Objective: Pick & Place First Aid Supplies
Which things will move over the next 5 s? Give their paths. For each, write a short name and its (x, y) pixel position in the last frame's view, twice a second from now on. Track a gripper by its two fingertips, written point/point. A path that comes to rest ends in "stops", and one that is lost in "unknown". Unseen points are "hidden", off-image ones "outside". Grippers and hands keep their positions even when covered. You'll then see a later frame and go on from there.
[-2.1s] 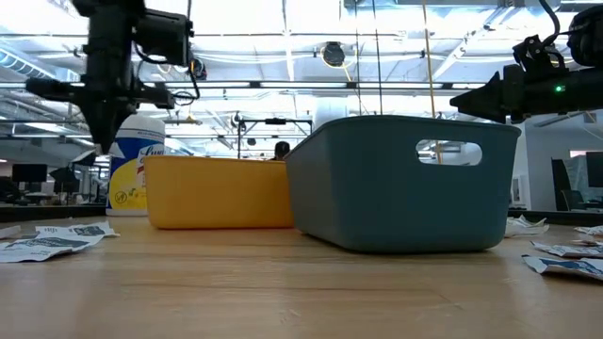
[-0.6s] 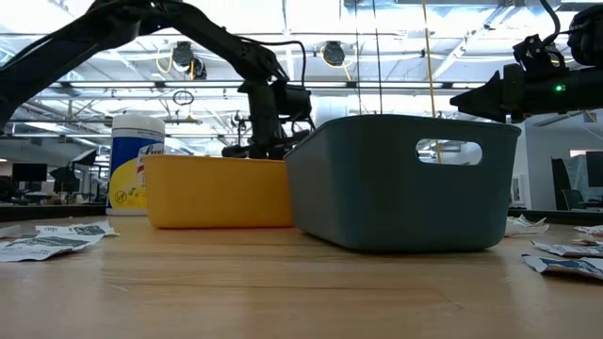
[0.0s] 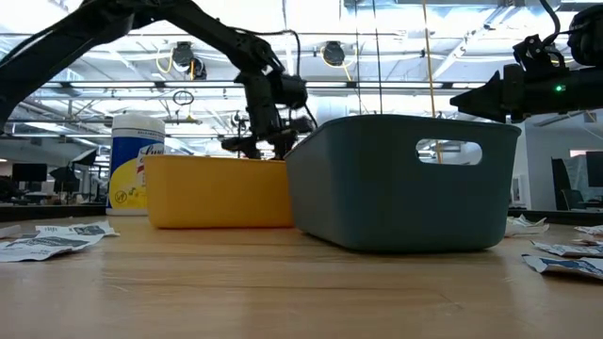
robot's left gripper: (263, 180)/(284, 175) (234, 152)/(257, 146) (131, 144)/(153, 136) outside outside outside outside outside outside outside outside

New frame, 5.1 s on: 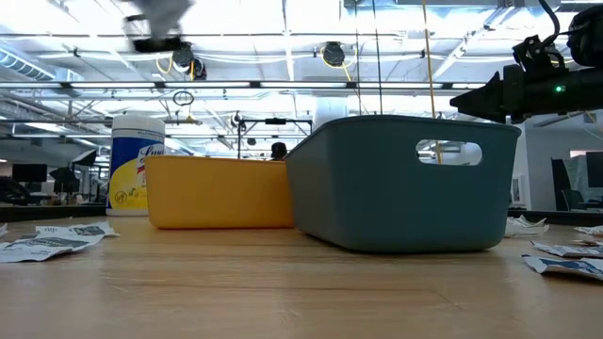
white first aid packet: (162, 11) (308, 4) (379, 90) hidden hidden hidden hidden hidden hidden hidden hidden
robot's left gripper: outside outside (381, 77)/(381, 77) (371, 165)/(371, 165) (365, 171)/(377, 163) (355, 167)/(390, 140) (308, 116)/(332, 90) (218, 114)/(227, 84) (109, 122)/(108, 97) (69, 185)/(62, 174) (73, 238)/(68, 241)

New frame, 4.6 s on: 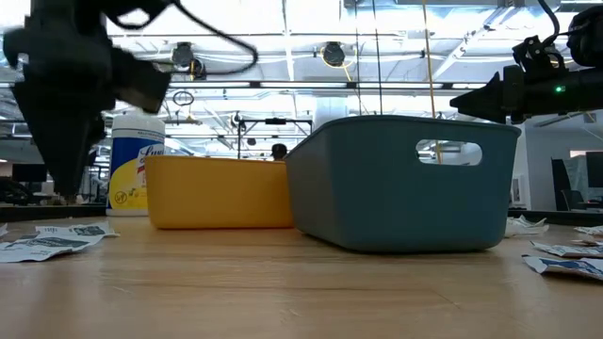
white and blue printed packet: (75, 232) (74, 230) (47, 216) (51, 144) hidden hidden hidden hidden hidden hidden hidden
robot's left gripper: (69, 198)/(63, 190) (71, 239)/(67, 243) (41, 222)/(41, 223) (43, 149)/(43, 148) (116, 129)/(117, 129) (219, 131)/(220, 131) (233, 182)/(234, 182) (225, 172)/(243, 170) (150, 142)/(151, 132) (81, 140)/(66, 126) (66, 140)/(25, 115)

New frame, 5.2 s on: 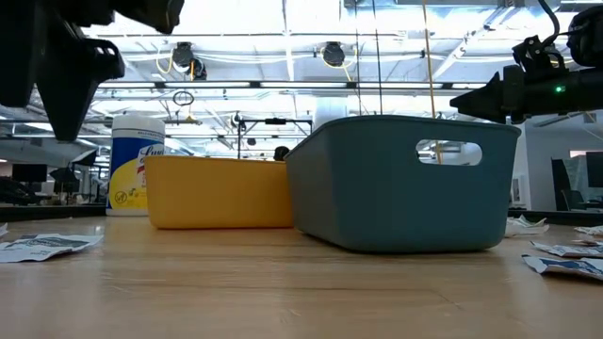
white and blue printed packet: (43, 247) (45, 245) (58, 210) (81, 166) (128, 150) (175, 134) (204, 124) hidden hidden hidden hidden
robot's left gripper: (64, 138)/(8, 106) (48, 218)/outside (44, 249)/outside (73, 154)/(69, 152) (103, 93)/(102, 92) (173, 124)/(172, 123) (221, 159)/(221, 159) (233, 208)/(233, 208) (230, 205)/(235, 205) (212, 167)/(226, 161) (181, 141)/(194, 129)

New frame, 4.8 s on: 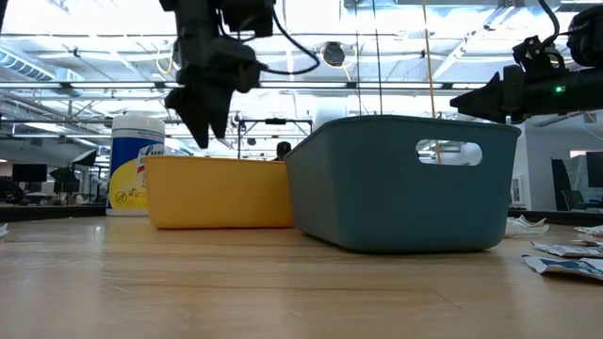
white paper packet: (2, 230) (2, 230) (2, 230) (2, 230) (2, 230) hidden hidden hidden (111, 89) hidden hidden
robot's left gripper: (204, 148)/(219, 139) (124, 140)/(133, 127) (30, 133)/(30, 115) outside outside outside outside outside (120, 100)/(120, 99) (187, 125)/(187, 125) (222, 181)/(222, 181)

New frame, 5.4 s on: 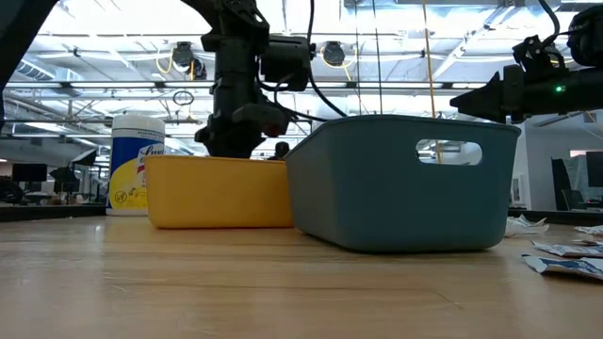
small white sachet: hidden hidden hidden hidden hidden hidden hidden hidden (43, 88) (98, 109) (154, 130)
robot's left gripper: (226, 190)/(232, 190) (217, 177)/(225, 174) (179, 151)/(160, 143) (73, 140)/outside outside outside outside outside outside (120, 120)/(119, 119) (180, 141)/(180, 141)

